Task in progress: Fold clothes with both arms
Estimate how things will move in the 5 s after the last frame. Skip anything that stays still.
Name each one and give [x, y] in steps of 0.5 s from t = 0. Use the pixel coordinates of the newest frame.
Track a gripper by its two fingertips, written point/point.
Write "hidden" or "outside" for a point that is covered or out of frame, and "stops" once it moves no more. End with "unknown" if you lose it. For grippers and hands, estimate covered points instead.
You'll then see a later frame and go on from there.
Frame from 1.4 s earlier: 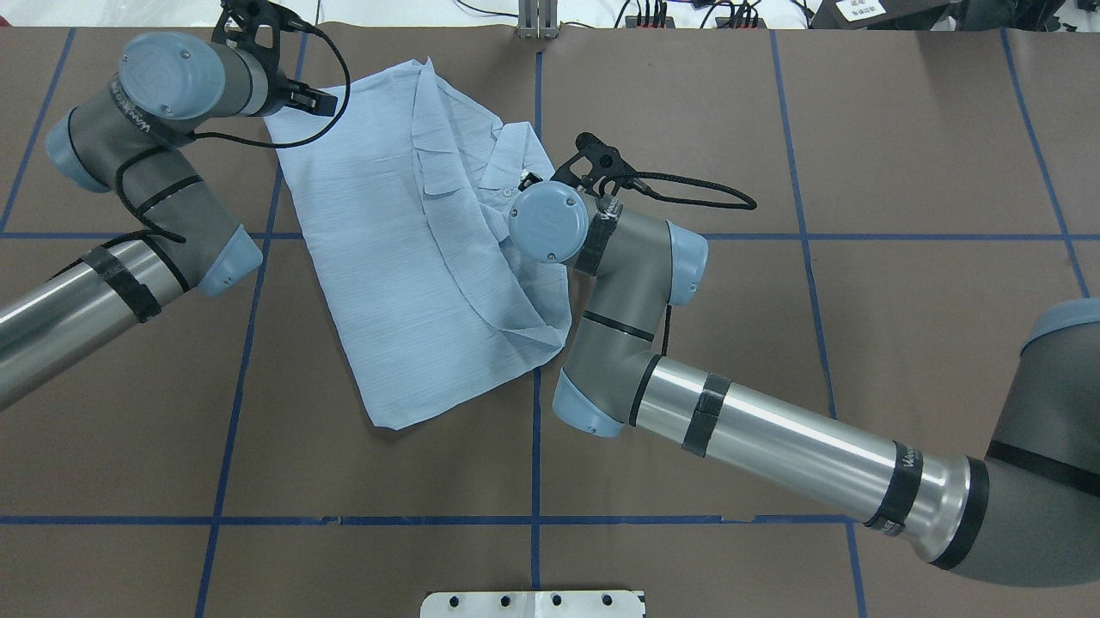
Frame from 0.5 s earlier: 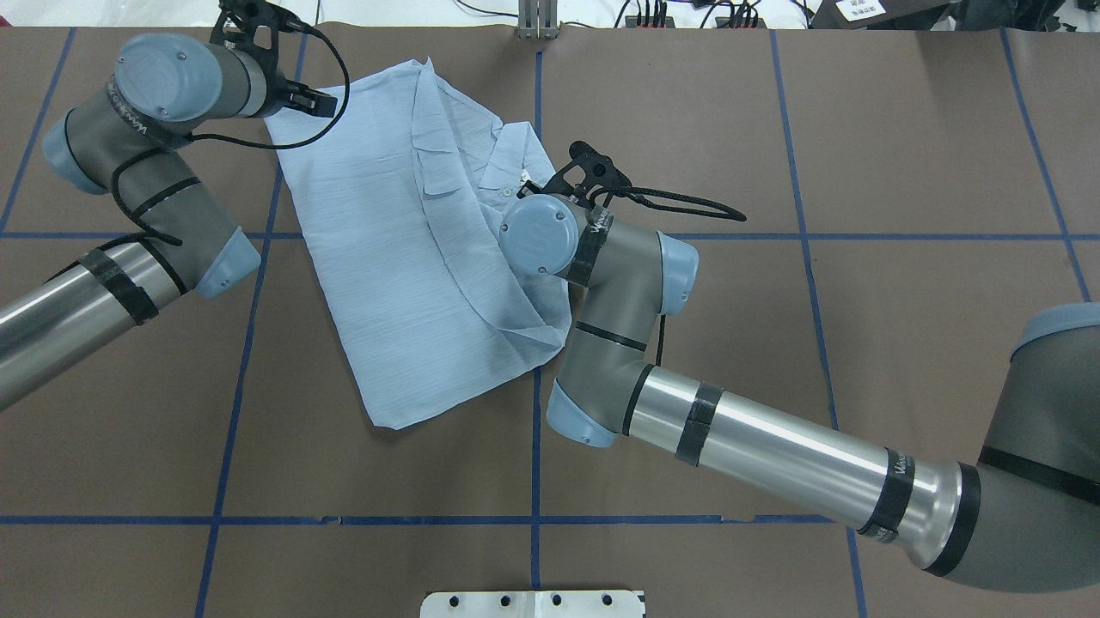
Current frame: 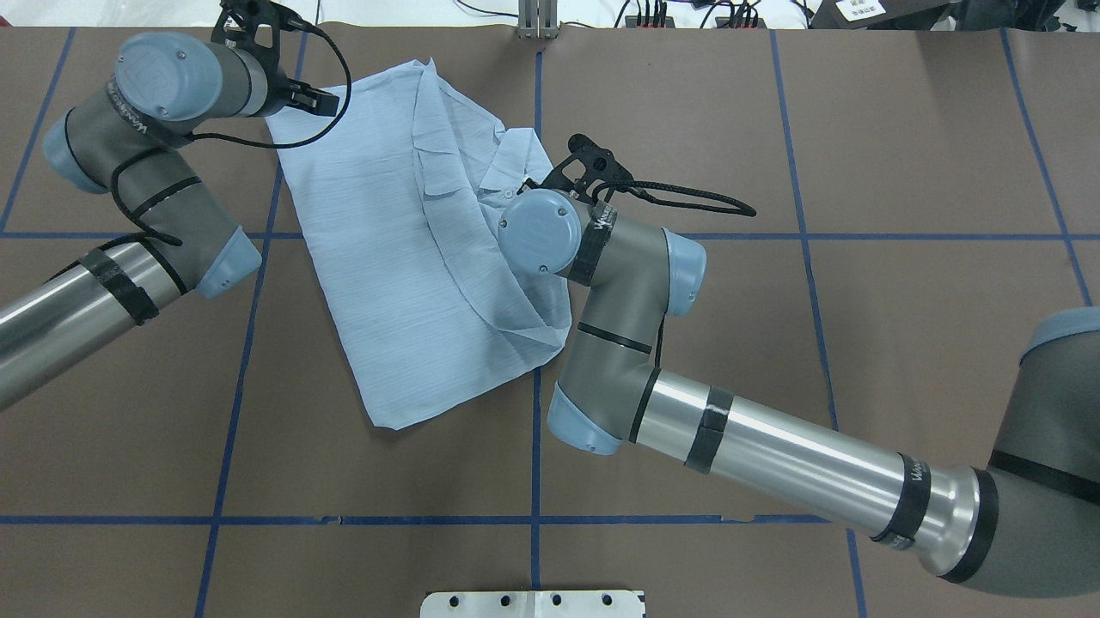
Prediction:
light blue shirt: [430, 242] [462, 257] [494, 272] [517, 283] stops
robot's left gripper: [270, 78]/[328, 101] [271, 78]/[330, 100] [270, 87]/[328, 110] [274, 97]/[331, 120] [273, 98]/[331, 121] stops
robot's right gripper: [566, 214]/[567, 215] [620, 271]/[621, 272] [661, 286]/[662, 287] [663, 241]/[705, 255] [609, 224]/[674, 237] [529, 225]/[589, 229] [503, 261]/[561, 261] [513, 272]/[568, 265] stops

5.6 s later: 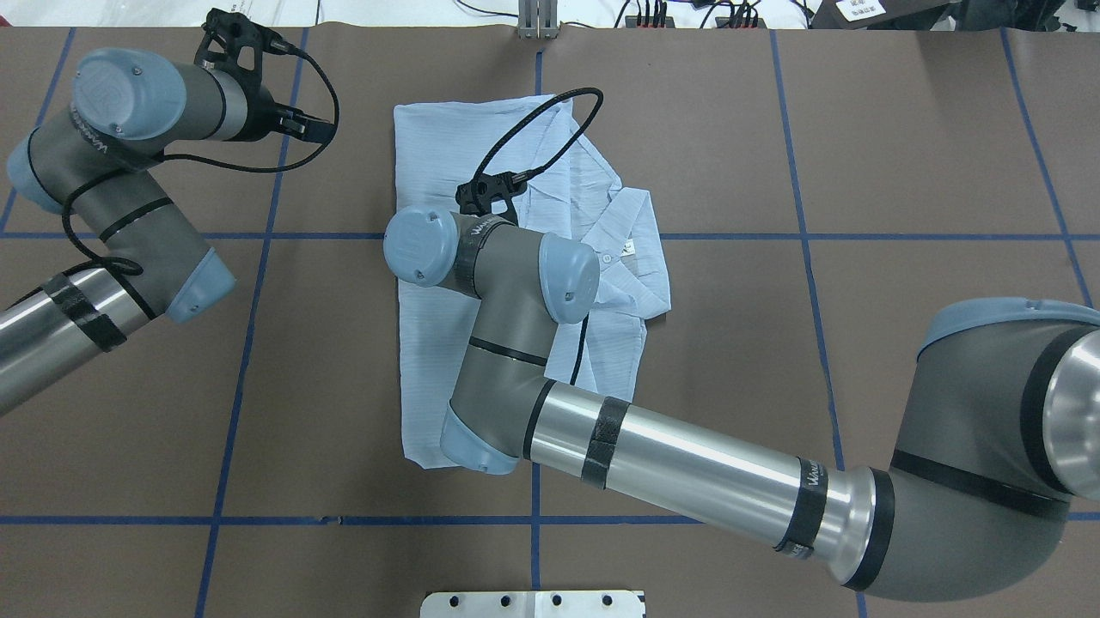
robot's right gripper: [522, 275]/[577, 263] [520, 275]/[575, 263] [526, 277]/[580, 264] [546, 278]/[600, 262] [560, 268]/[615, 252] [542, 300]/[605, 284] [530, 359]/[572, 344] [549, 387]/[574, 373] [556, 402]/[575, 390] [559, 407]/[571, 400] [572, 385]/[572, 385]

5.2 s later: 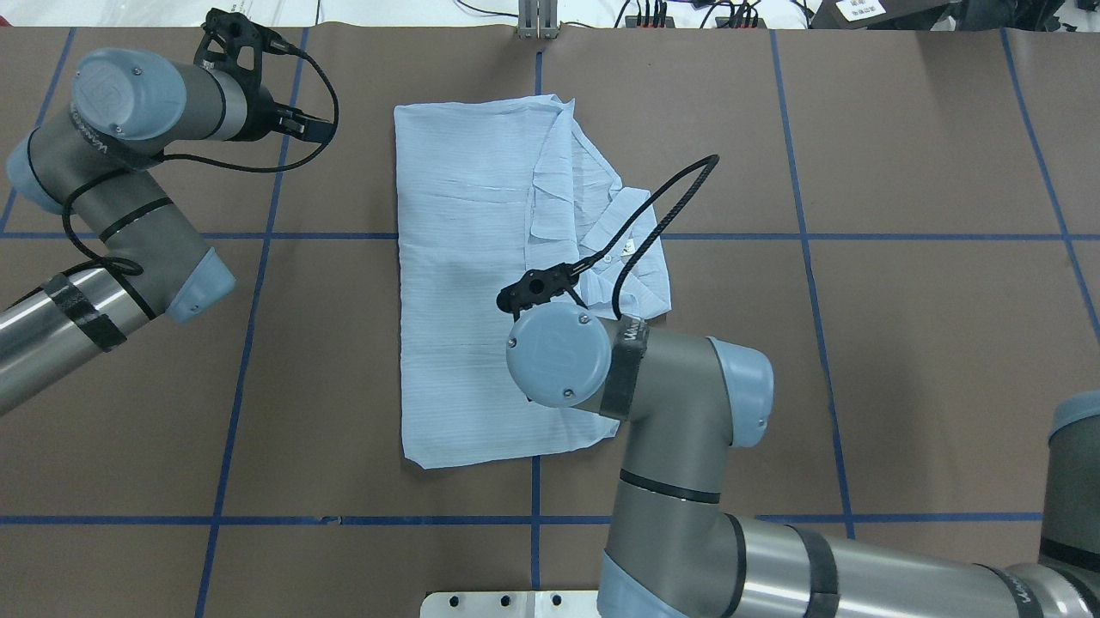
robot's left gripper: [269, 105]/[326, 128] [269, 105]/[326, 128] [270, 105]/[327, 128] [282, 130]/[338, 149] [313, 249]/[369, 258] [358, 373]/[419, 374] [388, 438]/[433, 441] [399, 446]/[438, 449] [418, 446]/[437, 447] [423, 443]/[431, 444] [432, 439]/[433, 439]
robot's right gripper: [583, 373]/[583, 373] [656, 399]/[656, 399] [660, 410]/[673, 412] [619, 327]/[686, 338] [658, 302]/[723, 315] [672, 300]/[736, 313] [672, 299]/[736, 313] [672, 299]/[736, 312] [671, 300]/[735, 313] [673, 301]/[736, 315] [655, 336]/[706, 366]

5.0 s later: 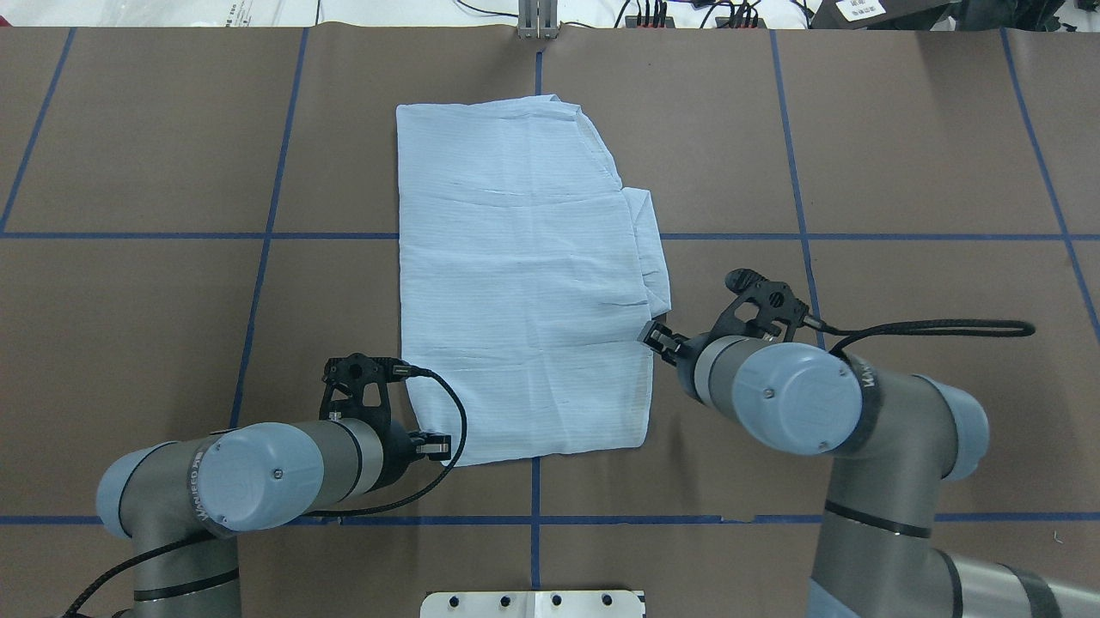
light blue shirt: [522, 285] [522, 285] [522, 285] [523, 285] [523, 283] [524, 285] [524, 315] [524, 331] [518, 301] [514, 283] [513, 268]
robot's left gripper: [433, 439]/[433, 439] [433, 439]/[434, 439] [434, 439]/[434, 439] [434, 438]/[435, 438] [435, 438]/[435, 438] [442, 437]/[442, 437] [429, 461]/[429, 461] [424, 417]/[424, 417] [399, 277]/[399, 277] [415, 215]/[415, 215] [418, 184]/[418, 184]
robot's right gripper: [651, 342]/[700, 371] [600, 398]/[632, 430] [582, 403]/[612, 436] [571, 402]/[600, 433] [583, 406]/[585, 408] [585, 390]/[585, 391] [597, 416]/[598, 417] [593, 402]/[594, 403] [565, 292]/[566, 293] [521, 197]/[522, 198] [529, 169]/[530, 170]

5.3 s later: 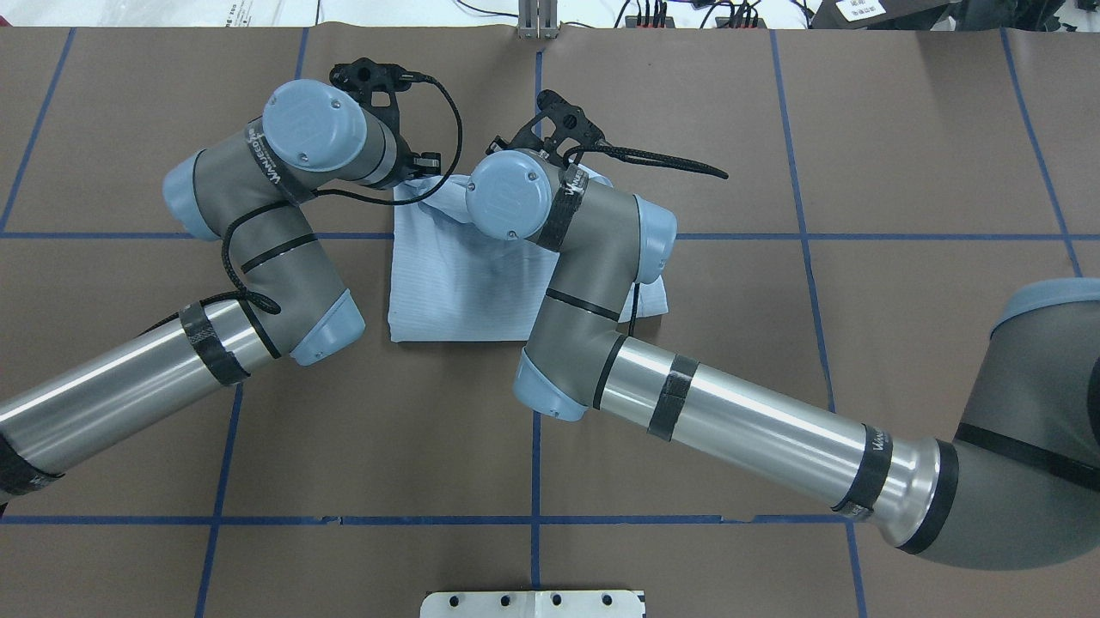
robot's left gripper: [412, 174]/[412, 174] [409, 166]/[409, 166] [387, 161]/[429, 165] [393, 206]/[451, 215] [392, 181]/[449, 188] [355, 112]/[413, 117] [358, 103]/[416, 111] [331, 111]/[389, 124] [328, 111]/[387, 125] [328, 111]/[388, 126] [327, 119]/[386, 135]
robot's right gripper: [536, 170]/[536, 170] [535, 169]/[540, 172] [531, 133]/[583, 155] [578, 145]/[639, 162] [581, 152]/[641, 169] [575, 161]/[635, 178] [567, 174]/[627, 189] [573, 187]/[633, 200] [591, 259]/[654, 273] [577, 300]/[639, 315] [592, 286]/[653, 296]

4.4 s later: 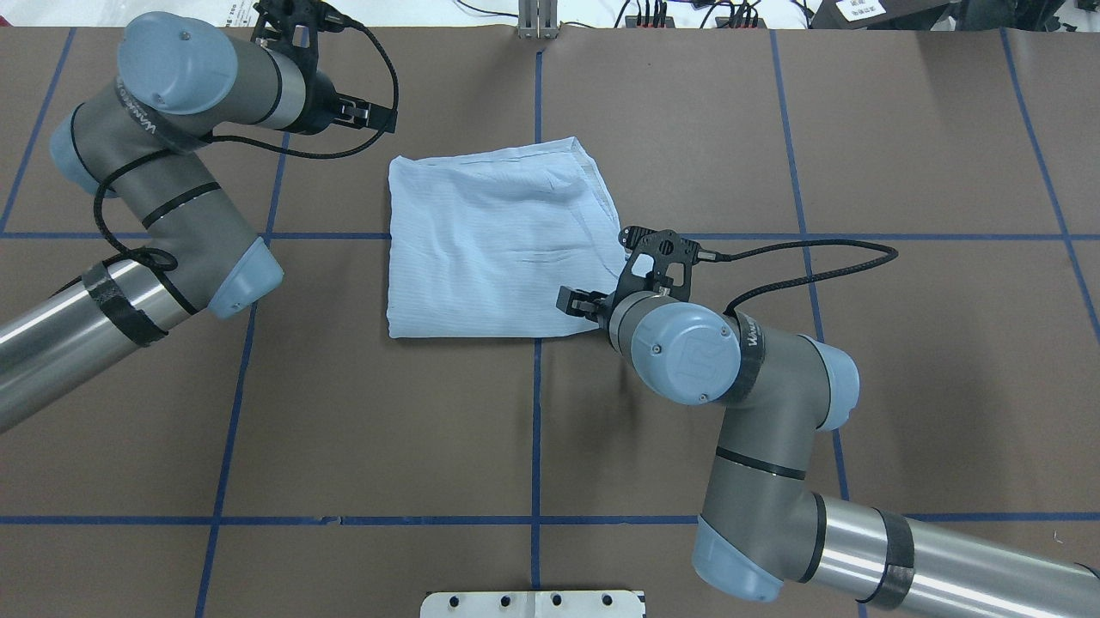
robot's left gripper: [332, 109]/[391, 124] [326, 117]/[386, 132] [326, 125]/[385, 141] [325, 126]/[385, 142] [324, 130]/[383, 146] [289, 163]/[347, 182] [129, 152]/[188, 188] outside outside outside outside
robot's right gripper: [578, 295]/[640, 310] [588, 288]/[650, 298] [596, 291]/[657, 300] [596, 305]/[656, 313] [588, 293]/[649, 301] [650, 224]/[720, 229] [886, 161]/[959, 146] outside outside outside outside

